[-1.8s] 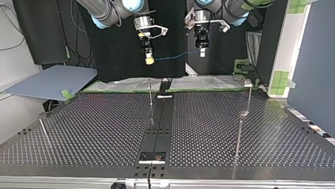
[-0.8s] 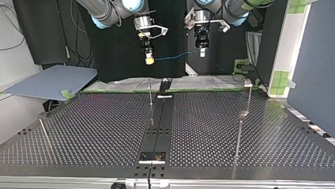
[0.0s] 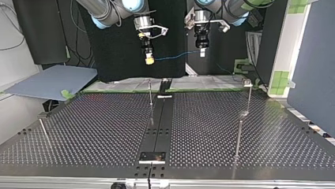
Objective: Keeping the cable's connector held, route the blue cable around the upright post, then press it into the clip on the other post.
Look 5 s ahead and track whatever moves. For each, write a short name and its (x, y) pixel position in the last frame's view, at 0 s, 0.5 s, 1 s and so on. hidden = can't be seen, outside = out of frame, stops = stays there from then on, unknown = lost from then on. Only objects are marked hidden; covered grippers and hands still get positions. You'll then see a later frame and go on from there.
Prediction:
blue cable with connector: (191, 55) (191, 55) (191, 55) (191, 55) (191, 55) (191, 53) (192, 52) (192, 52) (191, 53) (195, 61) (202, 71)
robot's left gripper: (202, 55) (202, 55) (202, 55) (202, 55) (201, 54) (202, 51) (202, 51) (202, 51) (200, 50) (207, 56) (215, 74)
robot's right gripper: (150, 60) (150, 60) (150, 60) (150, 60) (149, 59) (149, 55) (149, 55) (149, 55) (149, 60) (158, 72) (162, 81)

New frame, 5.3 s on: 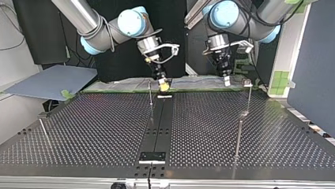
blue cable with connector: (208, 77) (214, 87) (218, 97) (221, 109) (224, 122) (229, 131) (229, 134) (226, 134) (219, 131) (218, 125) (217, 119)
robot's left gripper: (227, 84) (236, 93) (250, 104) (256, 119) (268, 140) (276, 151) (282, 154) (265, 152) (248, 148) (244, 146) (242, 144)
robot's right gripper: (164, 85) (168, 94) (173, 105) (173, 120) (178, 129) (177, 138) (177, 139) (176, 138) (173, 134) (173, 127) (174, 116)

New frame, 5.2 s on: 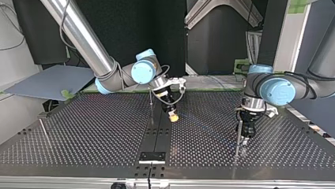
blue cable with connector: (216, 117) (215, 112) (214, 109) (212, 106) (211, 104) stops
robot's right gripper: (174, 115) (170, 109) (166, 100) (164, 88) (163, 80) (159, 73) (153, 66) (150, 64) (148, 61) (144, 65) (141, 67)

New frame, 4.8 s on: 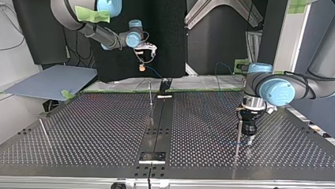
robot's left gripper: (244, 139) (246, 138) (246, 135) (249, 131) (249, 127) (243, 125) (240, 116) (242, 112) (247, 106) (247, 108) (242, 108)
robot's right gripper: (142, 67) (139, 67) (136, 65) stops

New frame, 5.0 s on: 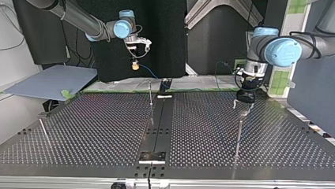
robot's left gripper: (242, 108) (244, 106) (251, 102) (271, 111) (290, 117) (278, 121) (241, 113) (242, 120) (259, 125) (260, 123) (252, 122)

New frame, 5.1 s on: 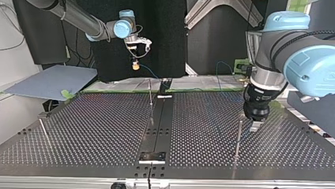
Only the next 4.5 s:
robot's left gripper: (252, 122) (246, 121) (246, 121) (253, 120) (252, 120) (259, 120) (261, 120) (258, 120) (232, 116) (214, 114)

